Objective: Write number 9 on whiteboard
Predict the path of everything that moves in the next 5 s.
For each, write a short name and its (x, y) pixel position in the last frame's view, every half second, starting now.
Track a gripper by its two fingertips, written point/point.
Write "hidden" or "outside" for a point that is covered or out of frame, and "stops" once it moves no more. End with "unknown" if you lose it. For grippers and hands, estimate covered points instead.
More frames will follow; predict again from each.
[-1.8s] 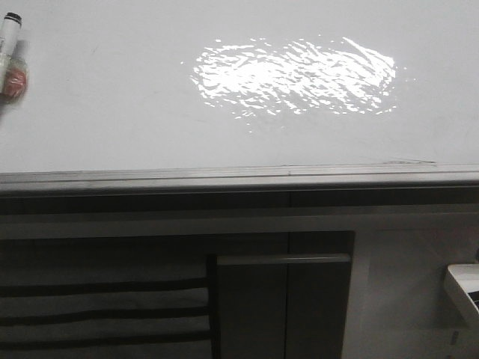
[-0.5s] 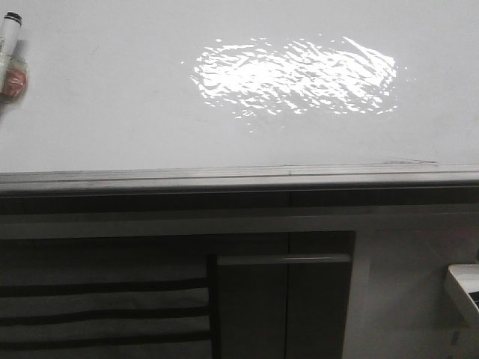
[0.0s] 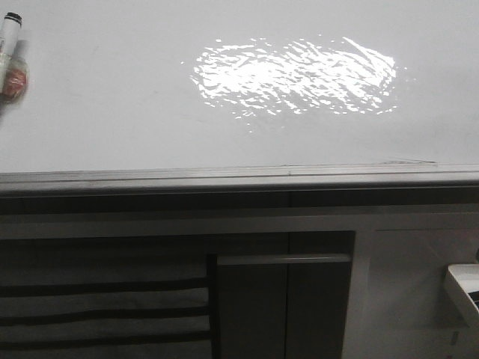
white marker with taped red magnet: (7, 64) (7, 64) (7, 64) (7, 64) (7, 64) (7, 64) (5, 67) (10, 68) (32, 62) (98, 73) (139, 85)
left gripper: outside outside outside outside outside outside (9, 114)/(1, 97) (7, 114)/(2, 97) (7, 99)/(2, 85) (41, 112)/(46, 90) (69, 132)/(85, 101)
right gripper: outside outside outside outside outside outside outside outside outside (383, 15)/(397, 19) (262, 67)/(280, 57)

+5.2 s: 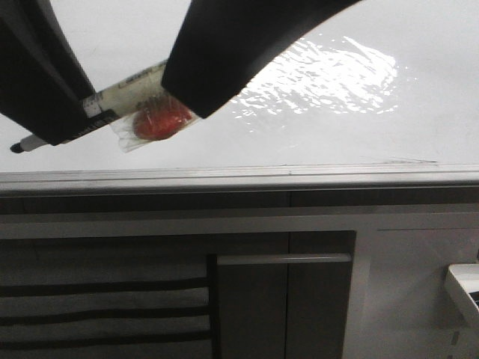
white marker with taped red magnet: (142, 87) (143, 87) (217, 65) (366, 25) (373, 37) (370, 48) (352, 58) (356, 119) (362, 105) (368, 55) (368, 55)
left gripper: (73, 135)/(91, 103) (73, 135)/(91, 103) (73, 135)/(91, 103) outside outside outside outside outside outside (304, 107)/(307, 81) (326, 105)/(328, 73)
right gripper: (182, 101)/(202, 82) (174, 96)/(196, 80) (244, 67)/(265, 56) (393, 15)/(414, 14) (393, 28)/(416, 31) (384, 40)/(408, 45) (359, 49)/(383, 54) (365, 109)/(391, 113) (381, 96)/(398, 89) (403, 49)/(404, 26) (403, 49)/(404, 26)

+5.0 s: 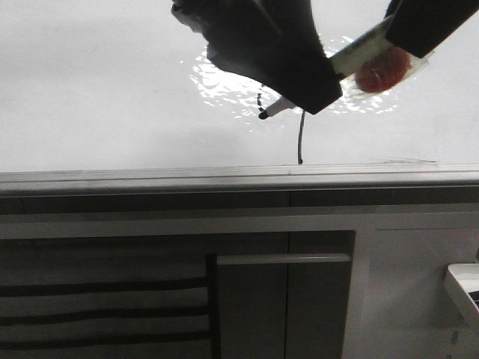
white marker with taped red magnet: (368, 55) (368, 55) (304, 54) (142, 51) (42, 52) (32, 59) (22, 66) (16, 70) stops
left gripper: (326, 105)/(328, 73) (326, 105)/(328, 74) (266, 104)/(269, 69) (114, 99)/(120, 55) (22, 96)/(31, 46) outside outside outside outside outside outside

